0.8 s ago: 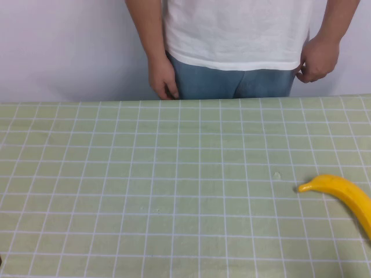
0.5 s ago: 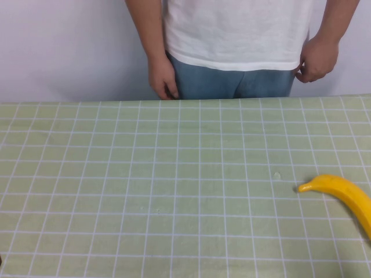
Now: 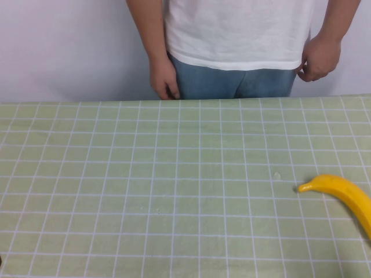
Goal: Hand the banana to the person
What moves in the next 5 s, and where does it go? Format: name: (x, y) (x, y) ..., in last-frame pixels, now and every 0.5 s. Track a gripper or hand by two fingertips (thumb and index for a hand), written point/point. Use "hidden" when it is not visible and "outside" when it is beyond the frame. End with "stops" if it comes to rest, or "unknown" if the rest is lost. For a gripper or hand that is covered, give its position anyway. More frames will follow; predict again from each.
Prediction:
yellow banana: (347, 195) (347, 195) (347, 195) (347, 195) (347, 195) (347, 195) (348, 190) (349, 177) (351, 133) (281, 72) (241, 94)
human hand on the left: (177, 97)/(173, 100) (176, 97)/(172, 100) (175, 96)/(171, 100) (174, 96)/(170, 100) (173, 96)/(169, 100) (174, 97)/(170, 100) (176, 95)/(174, 98) (181, 90)/(183, 93) (195, 84)/(213, 93) (192, 81)/(238, 131) (225, 78)/(210, 104)
human hand on the right: (297, 71)/(299, 74) (296, 71)/(297, 74) (296, 72)/(298, 74) (296, 72)/(298, 75) (295, 72)/(297, 75) (296, 72)/(297, 75) (295, 72)/(297, 75) (294, 72)/(296, 75) (294, 72)/(296, 75) (309, 69)/(312, 74) outside
robot's right gripper: outside outside outside outside outside outside outside outside outside (300, 97)/(300, 97) (267, 115)/(279, 104)

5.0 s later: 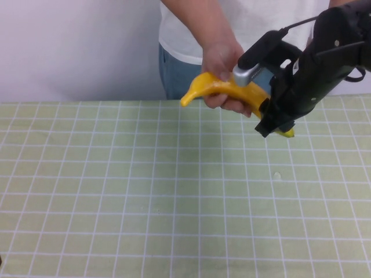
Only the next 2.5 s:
yellow banana: (241, 94) (223, 99) (216, 102) (217, 102) (219, 103) (220, 103)
human hand on the left: (225, 78)/(210, 104) (191, 101)/(197, 106) (173, 106)/(185, 108) (173, 107)/(187, 109) stops
robot's right gripper: (267, 115)/(279, 104) (278, 101)/(308, 79) (353, 104)/(354, 104) (363, 179)/(364, 179) outside outside

